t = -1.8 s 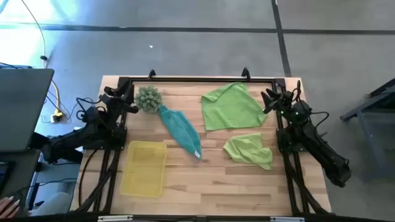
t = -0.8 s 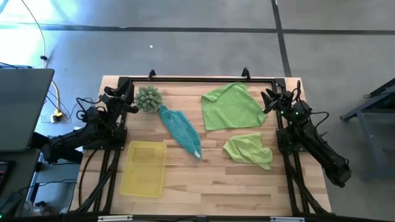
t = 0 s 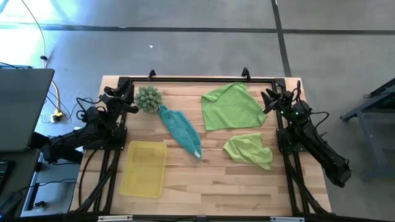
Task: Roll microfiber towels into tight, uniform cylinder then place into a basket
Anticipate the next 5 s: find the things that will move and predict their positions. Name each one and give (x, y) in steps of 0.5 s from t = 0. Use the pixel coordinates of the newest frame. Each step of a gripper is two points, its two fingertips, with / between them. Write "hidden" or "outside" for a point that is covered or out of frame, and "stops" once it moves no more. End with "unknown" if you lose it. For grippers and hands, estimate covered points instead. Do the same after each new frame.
robot's left gripper: (130, 81)/(134, 84) (130, 81)/(134, 84) (130, 81)/(134, 84) (130, 81)/(134, 84) (130, 81)/(134, 84) (132, 82)/(135, 86) (135, 87)/(138, 93) (151, 86)/(155, 93) (177, 96)/(178, 103) (188, 113)/(187, 120) (187, 128)/(186, 134)

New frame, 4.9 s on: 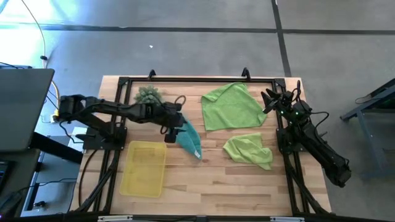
teal microfiber towel: (181, 130) (183, 131) (187, 133) (198, 139) (205, 143) (210, 144) stops
robot's left gripper: (187, 125)/(186, 132) (184, 129)/(184, 135) (189, 133)/(189, 139) (198, 139)/(198, 145) (212, 143)/(212, 149) (210, 136)/(210, 143) (206, 131)/(208, 137) (202, 133)/(204, 138) (201, 133)/(202, 139) stops
robot's right gripper: (261, 92)/(265, 90) (261, 92)/(266, 90) (261, 93)/(266, 89) (261, 93)/(265, 90) (261, 92)/(265, 90) (260, 98)/(261, 92) (267, 95)/(268, 89) (264, 86)/(267, 80) (233, 102)/(234, 96) (227, 113)/(231, 109) (228, 116)/(233, 113)

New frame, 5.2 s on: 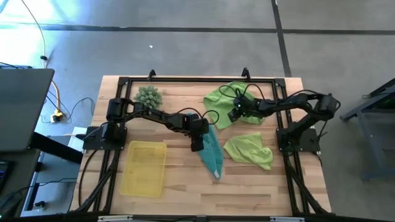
teal microfiber towel: (209, 146) (209, 146) (209, 146) (209, 146) (209, 147) (209, 147) (208, 147) (207, 143) (208, 139) (213, 137) (218, 135)
green microfiber towel: (232, 105) (248, 103) stops
lime microfiber towel: (249, 150) (249, 150) (249, 150) (251, 149) (253, 145) (255, 136) (257, 130) stops
robot's left gripper: (200, 134)/(201, 140) (200, 134)/(201, 140) (201, 133)/(202, 139) (201, 133)/(202, 139) (201, 133)/(202, 139) (203, 130)/(204, 136) (196, 128)/(197, 135) (195, 136)/(196, 142) (208, 133)/(209, 140) (212, 125)/(214, 131) (207, 136)/(208, 142)
robot's right gripper: (233, 110)/(239, 107) (249, 106)/(256, 104) (232, 120)/(238, 118) (236, 149)/(242, 146) (248, 131)/(255, 128) (248, 112)/(255, 110) (218, 130)/(222, 126) (215, 146)/(217, 139) (219, 135)/(222, 128) (223, 133)/(226, 126) (224, 127)/(228, 120)

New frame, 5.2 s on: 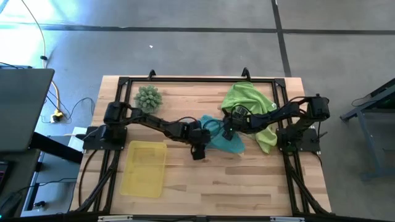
teal microfiber towel: (220, 134) (213, 129) (213, 129) (214, 129) (214, 130) (213, 130) (210, 128) (207, 133) stops
robot's left gripper: (203, 141)/(204, 147) (196, 146)/(197, 152) (207, 127)/(209, 133) (205, 137)/(206, 143) (204, 151)/(204, 157) (200, 128)/(201, 135) (189, 129)/(191, 134) (195, 154)/(197, 160) (192, 150)/(190, 157) (188, 157)/(185, 163) (188, 157)/(185, 162)
robot's right gripper: (225, 124)/(229, 118) (226, 119)/(231, 114) (225, 119)/(230, 114) (225, 119)/(230, 114) (227, 115)/(231, 110) (218, 130)/(222, 125) (221, 134)/(225, 128) (213, 124)/(216, 117) (218, 147)/(219, 139) (221, 154)/(220, 146) (221, 154)/(220, 146)

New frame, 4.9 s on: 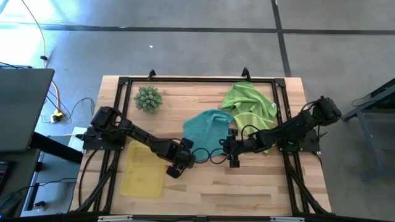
teal microfiber towel: (207, 135) (207, 135) (207, 135) (209, 133) (212, 131) (212, 126) (212, 127) (212, 128) (210, 128) (204, 123) (202, 121)
robot's left gripper: (188, 157)/(185, 162) (189, 153)/(189, 153) (190, 153)/(190, 153) (194, 149)/(194, 149) (193, 141)/(193, 141) (190, 139)/(190, 139) (188, 138)/(188, 138) (188, 138)/(188, 138) (185, 132)/(185, 132) (178, 108)/(178, 108) (177, 111)/(177, 111)
robot's right gripper: (221, 154)/(220, 146) (220, 154)/(220, 146) (218, 158)/(217, 150) (218, 157)/(217, 149) (219, 150)/(219, 143) (221, 138)/(222, 131) (224, 146)/(226, 138) (226, 146)/(226, 146) (225, 136)/(225, 136) (228, 107)/(228, 107) (228, 104)/(228, 104)

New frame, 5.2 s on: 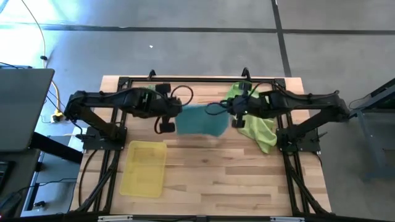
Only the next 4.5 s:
teal microfiber towel: (202, 120) (206, 104) (201, 94) (199, 114) (198, 139) (196, 150) stops
robot's left gripper: (176, 105)/(176, 105) (176, 101)/(176, 101) (172, 81)/(172, 81) (176, 113)/(176, 113) (179, 161)/(179, 161) (176, 165)/(176, 165) (179, 158)/(179, 158) (176, 153)/(176, 154) (175, 149)/(175, 149) (174, 146)/(174, 146)
robot's right gripper: (230, 100)/(230, 100) (228, 97)/(228, 97) (225, 75)/(225, 75) (228, 109)/(228, 109) (229, 152)/(229, 152) (224, 155)/(224, 155) (219, 147)/(219, 147) (216, 143)/(216, 143) (214, 138)/(214, 137) (213, 135)/(213, 135)

